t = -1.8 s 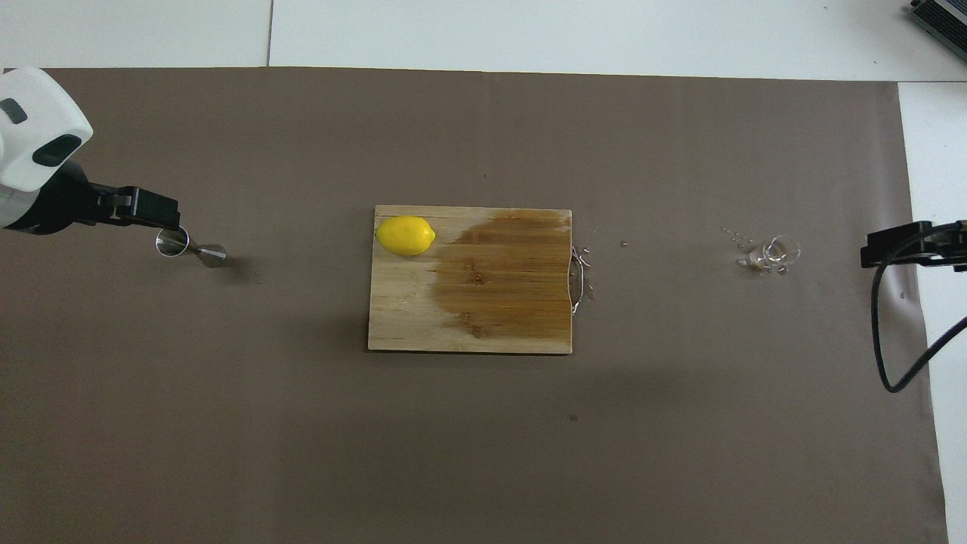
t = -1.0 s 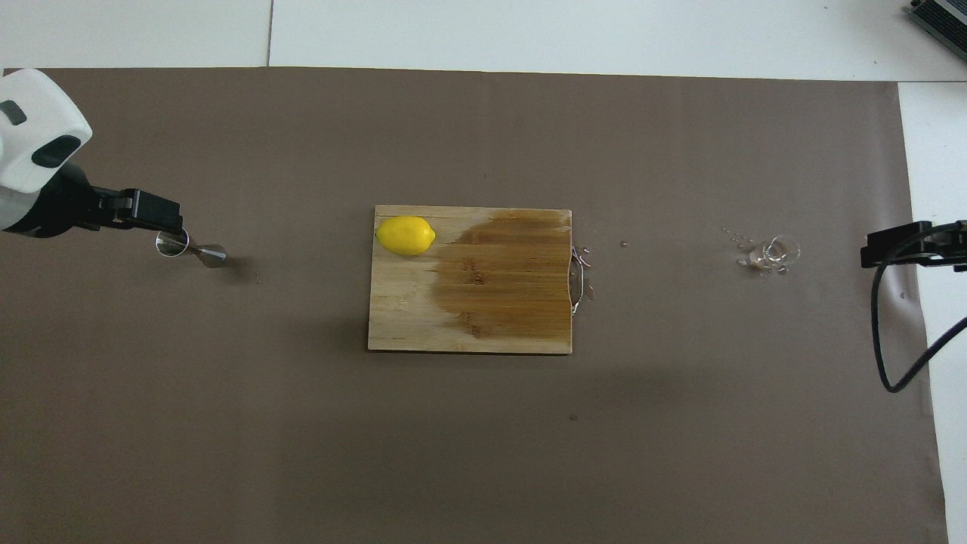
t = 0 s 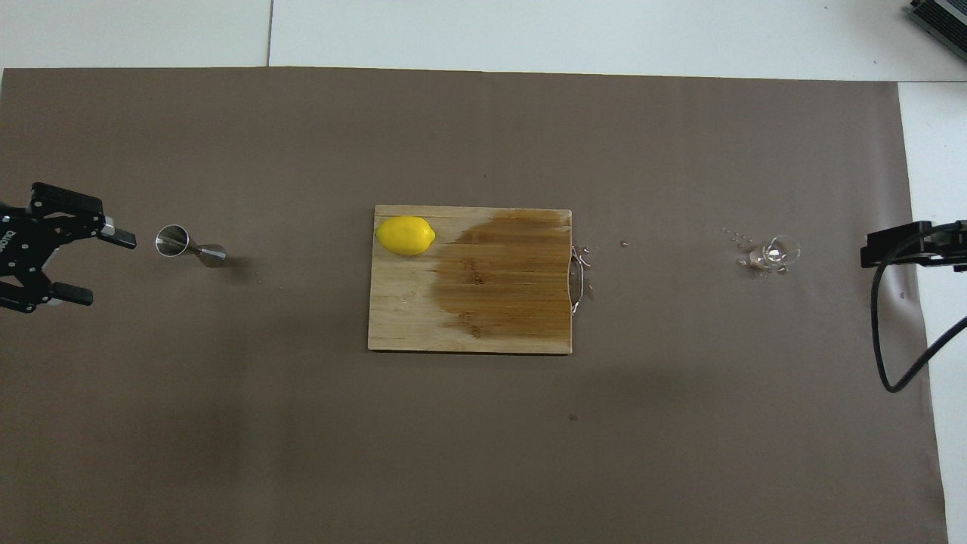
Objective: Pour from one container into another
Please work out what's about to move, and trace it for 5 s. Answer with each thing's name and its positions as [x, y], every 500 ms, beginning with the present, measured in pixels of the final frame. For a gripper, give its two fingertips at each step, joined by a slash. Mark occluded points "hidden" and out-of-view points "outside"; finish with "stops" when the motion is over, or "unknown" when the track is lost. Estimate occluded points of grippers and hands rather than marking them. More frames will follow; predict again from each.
robot's left gripper: [130, 240]/[90, 294] [151, 210]/[122, 277] [162, 212]/[141, 274] [174, 214]/[152, 273] [148, 200]/[132, 260] [160, 204]/[145, 261] [161, 205]/[147, 261] [167, 206]/[153, 261] stops

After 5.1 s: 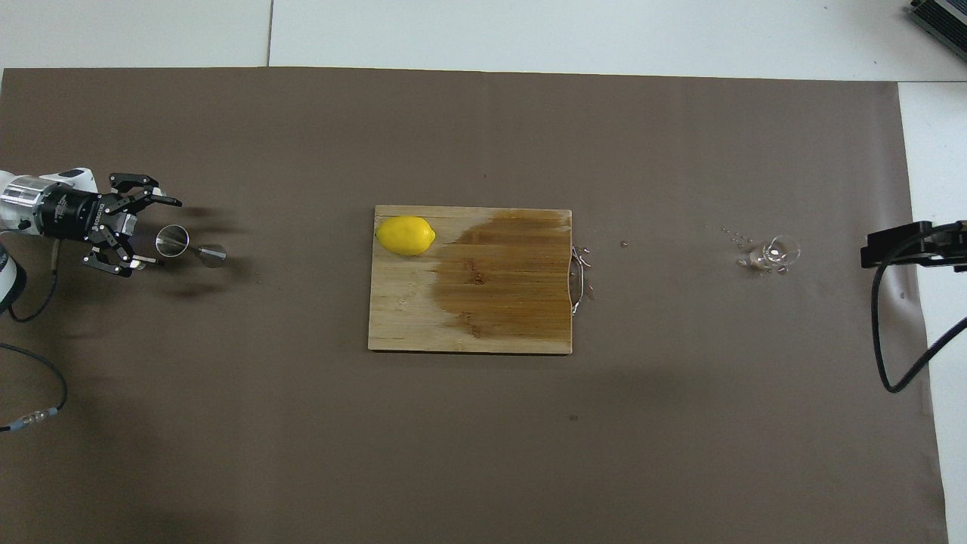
metal jigger: [190, 248] [190, 248] [190, 248] [190, 242] [193, 241] [226, 226] [275, 207] [353, 194] [438, 206] [471, 214] [504, 222]
robot's left gripper: [175, 204]/[158, 259] [179, 206]/[162, 261] [180, 207]/[164, 261] [183, 220]/[174, 250] [185, 221]/[175, 249] [210, 214]/[200, 243] [278, 189]/[264, 218] [360, 172]/[345, 203] [446, 183]/[433, 213] [490, 194]/[480, 223] [509, 204]/[500, 234]

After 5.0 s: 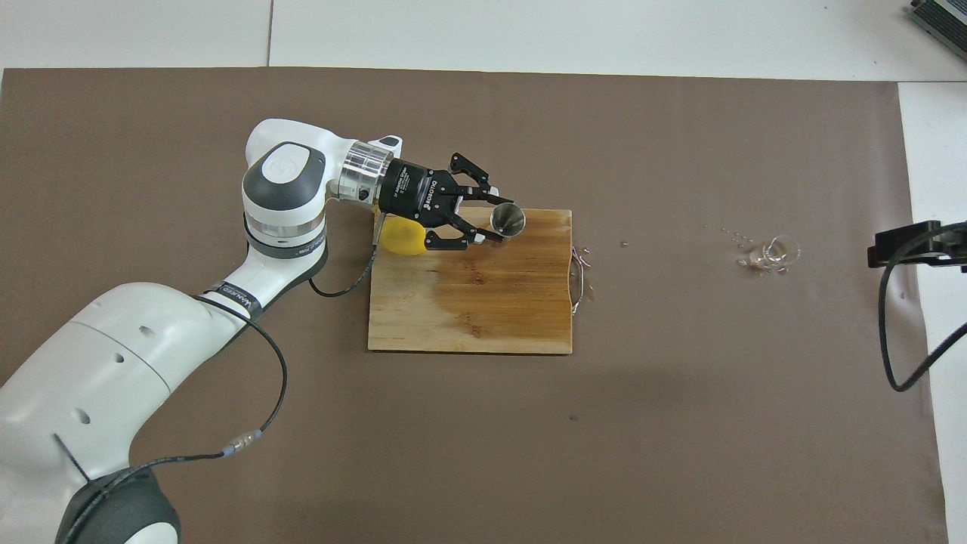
metal jigger: [506, 222] [518, 231] [540, 241] [556, 247] stops
robot's left gripper: [510, 205]/[501, 234] [523, 213]/[514, 242] [547, 225]/[538, 253] [562, 229]/[554, 257] [564, 230]/[556, 258] [565, 230]/[557, 258] [561, 221]/[548, 271] [541, 201]/[529, 256] [476, 141]/[469, 202] [353, 139]/[337, 200] [266, 197]/[222, 236]
robot's right gripper: [964, 261]/[877, 257] [953, 263]/[868, 259] [937, 259]/[855, 255] [934, 263]/[853, 259] [932, 264]/[851, 260] [932, 263]/[851, 259] [932, 257]/[851, 254] [928, 244]/[848, 251] [904, 214]/[851, 247] [856, 214]/[833, 260] [813, 237]/[809, 284]

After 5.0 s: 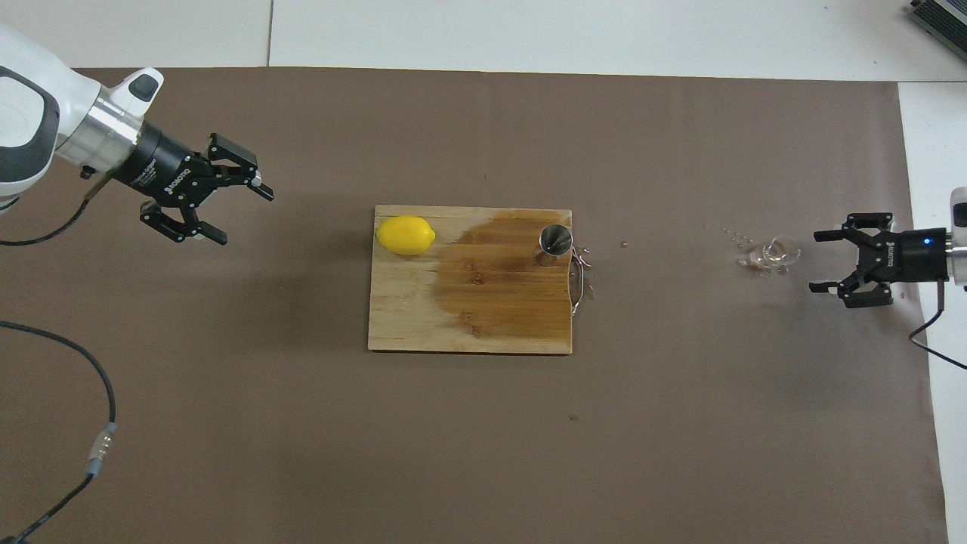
small clear glass: [772, 254] [772, 254] [772, 254] [772, 253] [773, 250] [768, 231] [739, 203] [679, 188] [628, 192] [595, 210] [578, 220]
robot's left gripper: [260, 199]/[215, 236] [209, 215]/[139, 219] [174, 208]/[103, 197] [129, 246]/[53, 233] [84, 267]/[2, 249] [105, 284]/[31, 267] [90, 286]/[13, 270] [92, 285]/[15, 270] [100, 274]/[18, 276] [101, 285]/[19, 288] [98, 301]/[16, 305]
robot's right gripper: [812, 236]/[808, 283] [795, 221]/[790, 267] [780, 221]/[775, 267] [776, 226]/[771, 270] [764, 236]/[762, 259] [756, 229]/[754, 253] [737, 185]/[732, 213] [666, 175]/[660, 205] [622, 183]/[615, 213] [598, 201]/[590, 230] [586, 212]/[575, 241]

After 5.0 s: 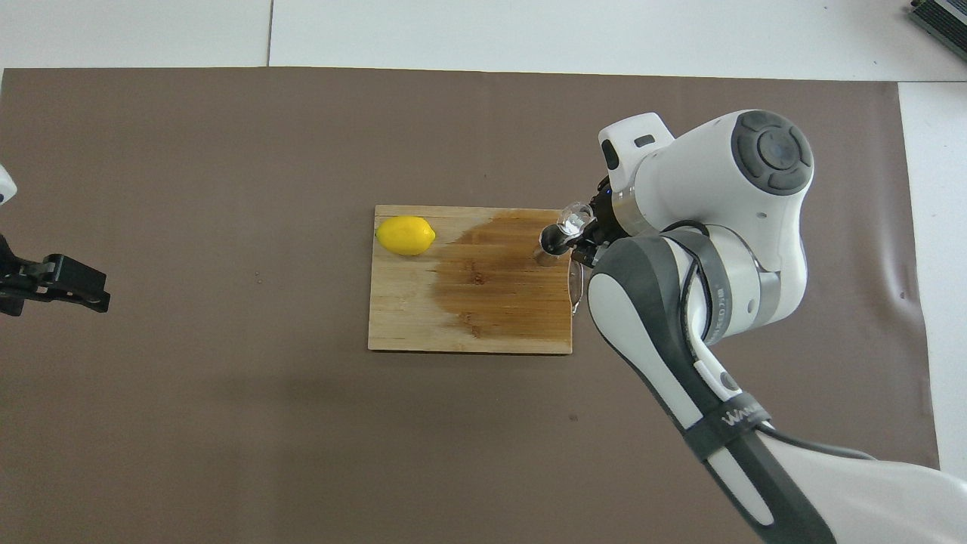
small clear glass: [577, 221] [580, 219] [581, 225] [582, 230] hidden hidden hidden hidden hidden hidden [616, 189]
robot's right gripper: [585, 213]/[574, 241] [592, 210]/[580, 238] [597, 216]/[585, 245] [602, 227]/[589, 257] [602, 232]/[590, 261] [598, 230]/[586, 259] [600, 229]/[588, 258] [593, 233]/[581, 262] [594, 230]/[583, 259] [597, 228]/[585, 257] [626, 185]/[613, 215]

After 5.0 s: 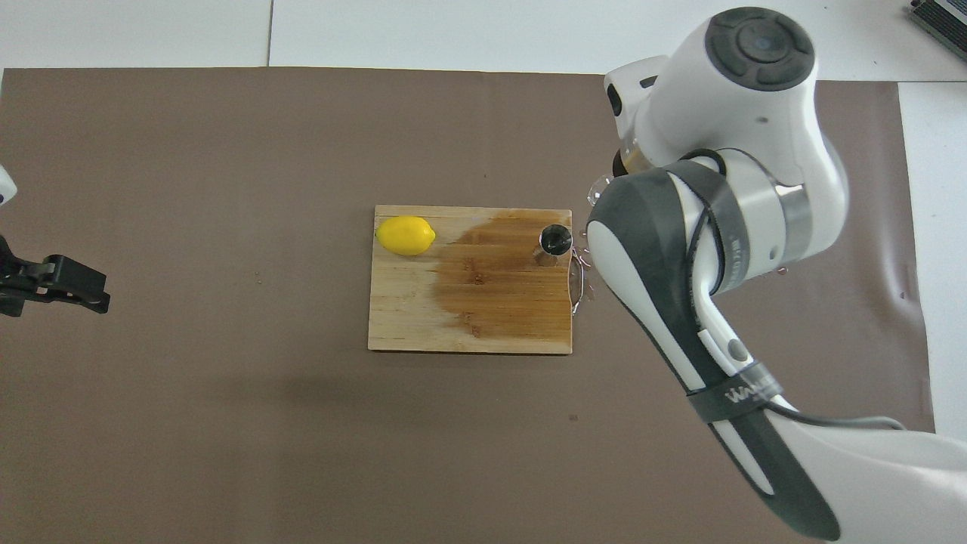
small clear glass: [607, 192] [709, 154] [789, 205] [785, 237] [775, 241] [764, 246] stops
robot's right gripper: [620, 189]/[607, 219] [709, 146]/[700, 176] [782, 191]/[779, 220] [772, 224]/[770, 252] [763, 226]/[761, 253] [751, 233]/[749, 259] [762, 216]/[756, 263] [786, 174]/[766, 224] [803, 164]/[755, 195] [875, 166]/[805, 176] [965, 224]/[882, 213]

